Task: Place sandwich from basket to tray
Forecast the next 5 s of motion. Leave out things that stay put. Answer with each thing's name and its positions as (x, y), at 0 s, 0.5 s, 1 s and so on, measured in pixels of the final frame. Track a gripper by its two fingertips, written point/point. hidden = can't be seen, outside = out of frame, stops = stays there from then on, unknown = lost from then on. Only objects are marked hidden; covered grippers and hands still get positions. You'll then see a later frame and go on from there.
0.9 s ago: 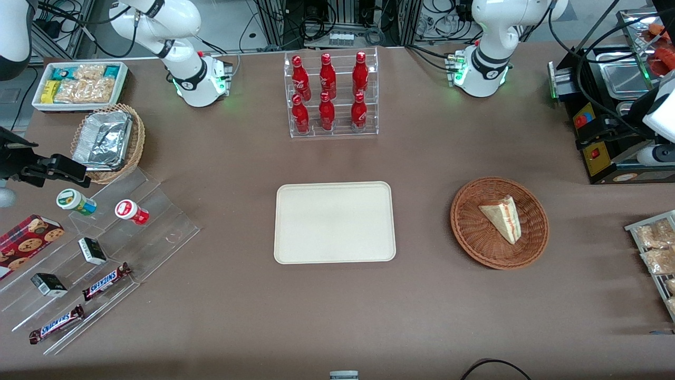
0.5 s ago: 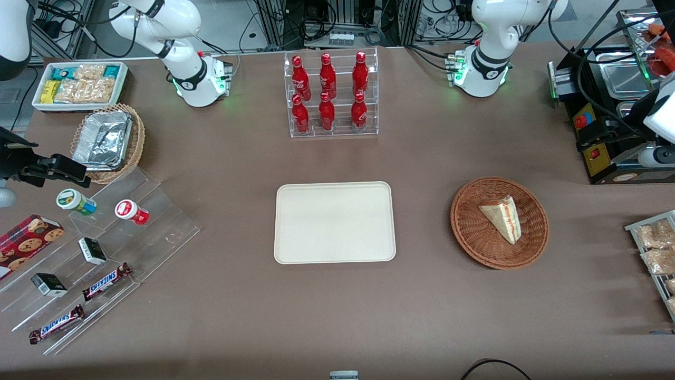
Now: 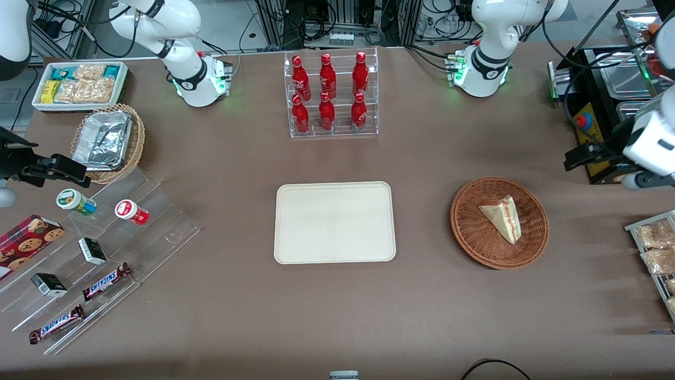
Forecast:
triangular sandwich: (503, 217) (503, 217) (503, 217) (503, 217) (503, 217) (503, 217) (503, 217) (502, 216) (482, 211) (436, 213) (393, 216)
gripper: (567, 167)/(607, 162) (526, 193)/(561, 185) (509, 203)/(539, 192) (497, 207)/(524, 196) (491, 213)/(517, 201) (489, 215)/(514, 203) (493, 215)/(506, 209) (500, 209)/(508, 205) (478, 199)/(485, 197) (431, 195)/(437, 195) (387, 201)/(393, 201)

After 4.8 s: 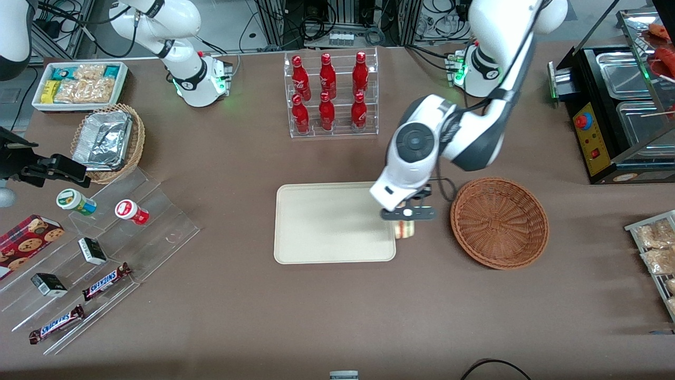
triangular sandwich: (403, 215) (372, 216) (359, 218) stops
gripper: (399, 200)/(405, 200) (370, 204)/(375, 204) (359, 205)/(365, 206) (359, 209)/(364, 210) (349, 208)/(373, 212) (350, 215)/(379, 218) (381, 224)/(415, 224) (446, 225)/(483, 221) (458, 223)/(496, 217) (477, 217)/(517, 210) (524, 207)/(564, 200)

